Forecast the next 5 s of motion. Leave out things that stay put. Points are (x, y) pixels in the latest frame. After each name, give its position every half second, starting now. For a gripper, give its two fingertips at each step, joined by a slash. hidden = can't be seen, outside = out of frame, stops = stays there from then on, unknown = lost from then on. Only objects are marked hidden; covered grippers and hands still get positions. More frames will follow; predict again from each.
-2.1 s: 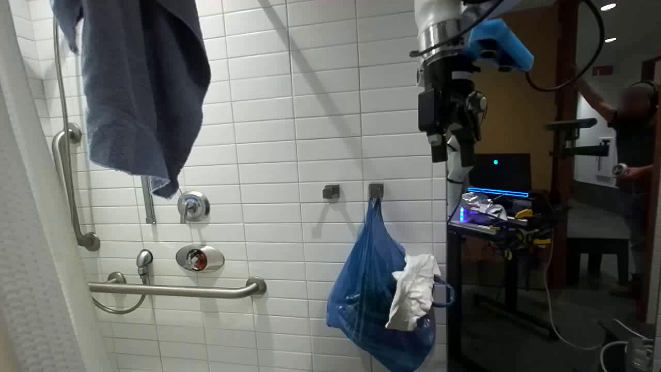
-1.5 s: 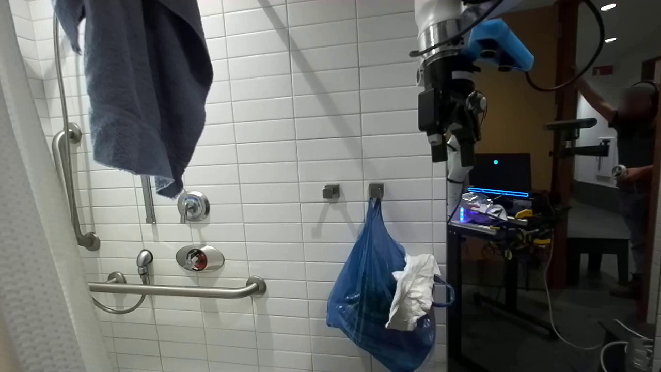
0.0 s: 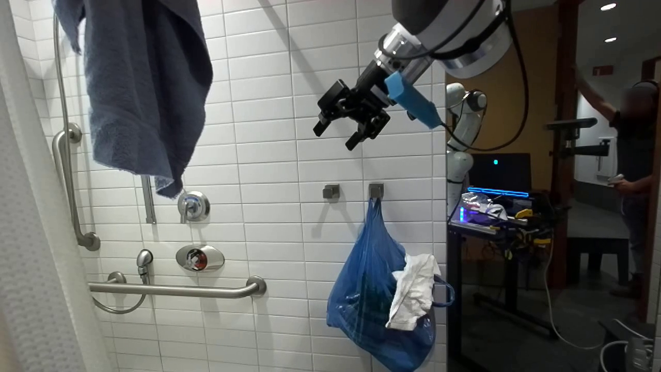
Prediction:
gripper: (346, 150)/(317, 138) (331, 150)/(302, 140) (319, 150)/(289, 148) (302, 123)/(270, 125) (302, 51)/(264, 40) (305, 41)/(267, 27) (305, 41)/(266, 27) (305, 41)/(266, 27) (305, 41)/(266, 27) (292, 31)/(251, 14) (248, 28)/(202, 11)

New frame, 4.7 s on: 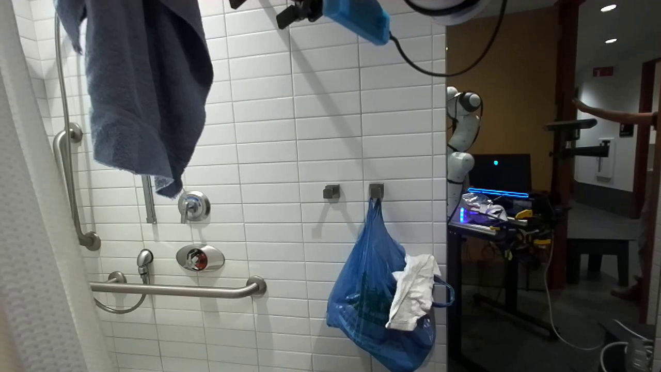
gripper: (276, 26)/(233, 8) (242, 31)/(195, 17) (221, 28)/(172, 17) (173, 22)/(106, 4) (166, 15)/outside (166, 15)/outside (166, 15)/outside (174, 18)/(108, 1) (187, 27)/(130, 14) (173, 44)/(117, 37) (155, 46)/(110, 44)

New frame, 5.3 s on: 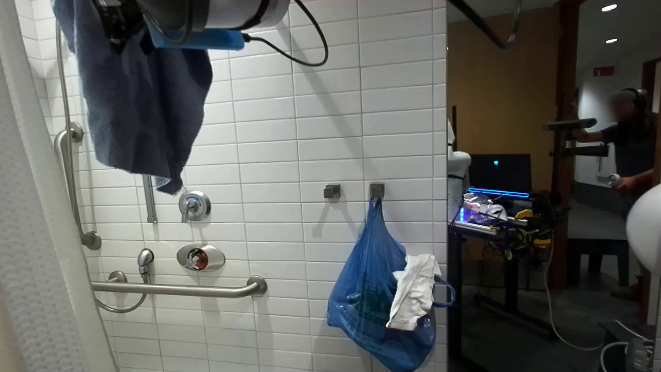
blue towel: (136, 81) (136, 81) (149, 77) (162, 73) (177, 70) (200, 67) (219, 67) (241, 67) (269, 67) (298, 69) (320, 70)
gripper: (145, 52)/(118, 51) (129, 56)/(128, 56) (134, 51)/(133, 51) (164, 36)/(164, 36) (208, 48)/(207, 48) (254, 59)/(253, 58) (272, 55)/(271, 55) (293, 54)/(293, 54) (316, 46)/(316, 45) (343, 44)/(343, 44) (363, 49)/(363, 49)

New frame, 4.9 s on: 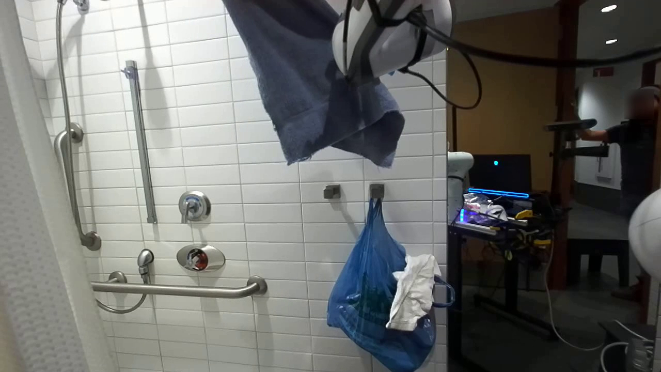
blue towel: (316, 70) (331, 70) (330, 112) (327, 157) (324, 202) (343, 209) (362, 217) (376, 223) (378, 225) (383, 225) (390, 223)
gripper: (358, 47)/(358, 47) (382, 54)/(381, 54) (389, 48)/(389, 48) (356, 25)/(356, 25) (324, 23)/(323, 23) (331, 48)/(331, 48) (351, 63)/(351, 63) (368, 78)/(367, 78) (383, 85)/(382, 85) (388, 85)/(388, 85) (394, 81)/(394, 81)

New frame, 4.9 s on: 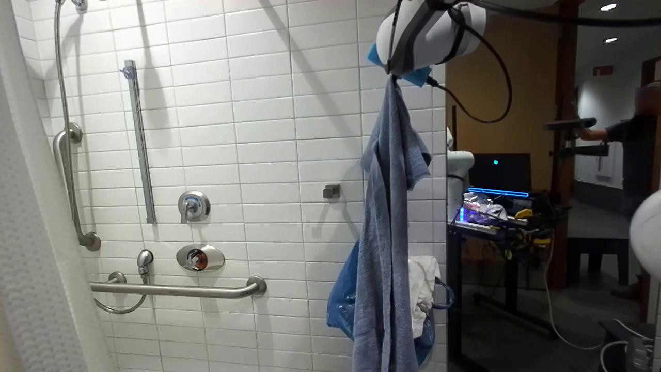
blue towel: (389, 223) (392, 220) (395, 216) (395, 213) (392, 209) (386, 205) (381, 202) (381, 202) (381, 204) (383, 209) (386, 213)
gripper: (394, 82)/(393, 82) (396, 75)/(396, 75) (401, 71)/(401, 70) (398, 65)/(397, 64) (389, 44)/(388, 44) (376, 42)/(376, 42) (375, 47)/(374, 47) (375, 48)/(375, 48) (376, 51)/(375, 50) (380, 58)/(380, 57) (387, 63)/(387, 63)

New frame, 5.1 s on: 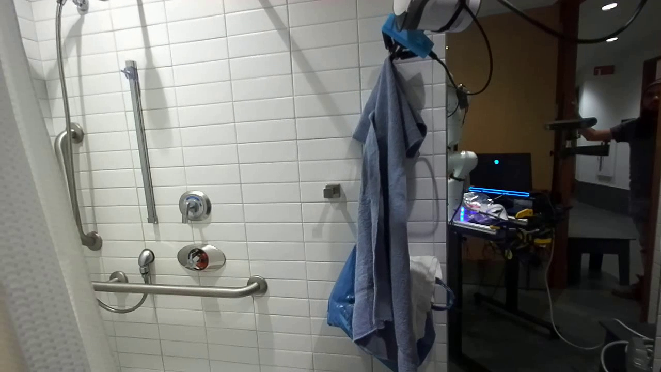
blue towel: (386, 214) (392, 215) (397, 216) (401, 214) (403, 206) (383, 197) (365, 194) (354, 194) (354, 199) stops
gripper: (390, 64)/(389, 64) (398, 68)/(397, 68) (407, 68)/(407, 68) (415, 71)/(414, 71) (404, 50)/(404, 50) (365, 29)/(365, 29) (335, 31)/(335, 31) (327, 35)/(326, 34) (336, 43)/(336, 43) (343, 50)/(342, 49) (346, 51)/(346, 51)

